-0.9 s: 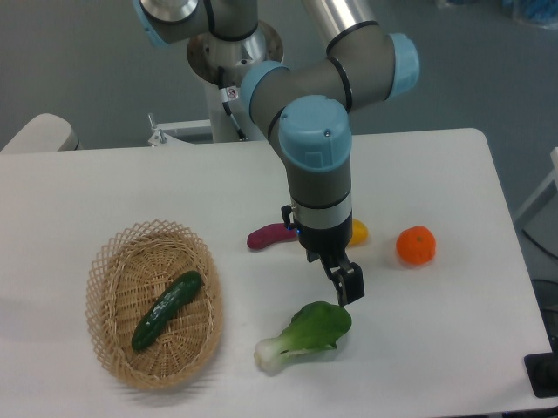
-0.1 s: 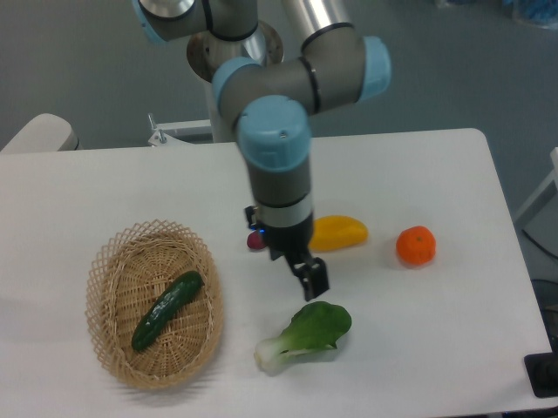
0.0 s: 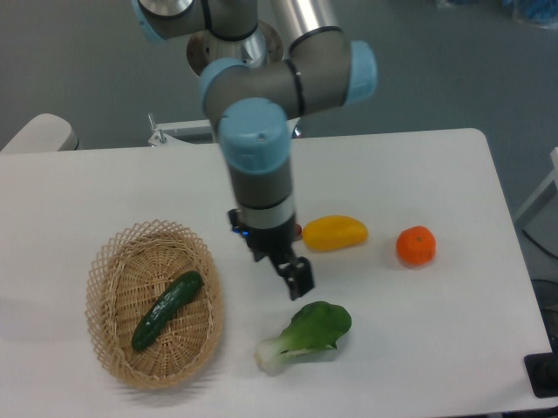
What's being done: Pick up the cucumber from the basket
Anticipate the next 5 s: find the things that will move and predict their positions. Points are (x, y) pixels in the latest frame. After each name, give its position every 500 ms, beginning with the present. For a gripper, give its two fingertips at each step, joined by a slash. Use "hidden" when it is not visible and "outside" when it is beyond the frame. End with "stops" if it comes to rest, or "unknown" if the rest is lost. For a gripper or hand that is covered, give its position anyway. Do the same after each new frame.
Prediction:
gripper: (297, 296)/(263, 260) (235, 285)/(191, 263) (207, 286)/(162, 271) (188, 309)/(146, 291) (179, 312)/(139, 293) (179, 315)/(141, 297) (178, 317)/(143, 299) (177, 319)/(143, 301) (179, 320)/(145, 301) (178, 318)/(157, 306) (178, 317)/(164, 309)

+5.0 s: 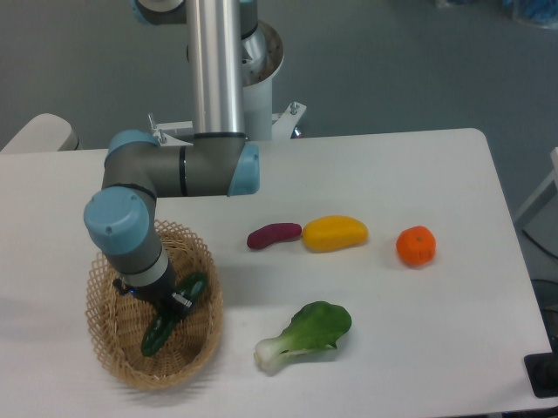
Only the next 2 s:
dark green cucumber: (173, 313) (200, 300) (250, 287) (301, 274) (330, 266)
gripper: (178, 317)/(164, 309) (205, 303)/(190, 294) (279, 288)/(264, 277) (335, 271)/(322, 258) (335, 273)/(321, 259)

